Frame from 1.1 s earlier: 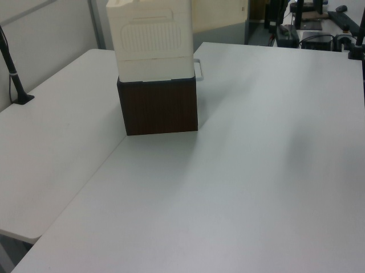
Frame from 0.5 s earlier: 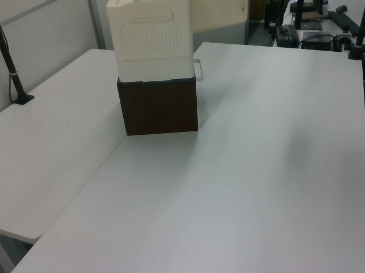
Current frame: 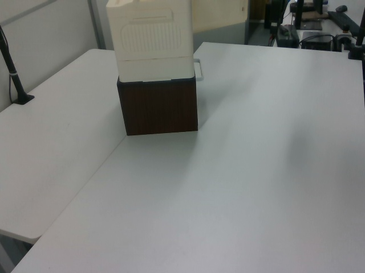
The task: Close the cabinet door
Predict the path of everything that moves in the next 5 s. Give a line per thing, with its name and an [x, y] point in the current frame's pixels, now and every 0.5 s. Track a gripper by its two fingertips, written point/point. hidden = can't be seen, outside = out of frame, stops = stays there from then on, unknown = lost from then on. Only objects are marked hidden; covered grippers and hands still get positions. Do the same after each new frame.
cream cabinet door with copper handle: [220, 8] [220, 8] [220, 8] [220, 8] [220, 8] [220, 8] [220, 8] [221, 9] [224, 12] [217, 20] [203, 26]
gripper: [280, 22]/[275, 32] [270, 18]/[267, 21] outside outside outside outside outside outside outside [227, 13]/[227, 13] [204, 20]/[204, 20]

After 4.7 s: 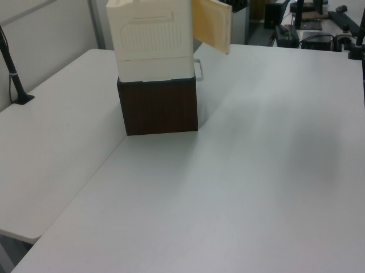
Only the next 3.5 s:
cream cabinet door with copper handle: [211, 23] [198, 27] [193, 28] stops
gripper: [221, 18]/[221, 18] [197, 21]/[197, 21] [194, 19]/[194, 19] [191, 18]/[191, 18] [214, 36]/[214, 36] [260, 33]/[258, 34] [281, 27]/[271, 35] [277, 22]/[270, 31]

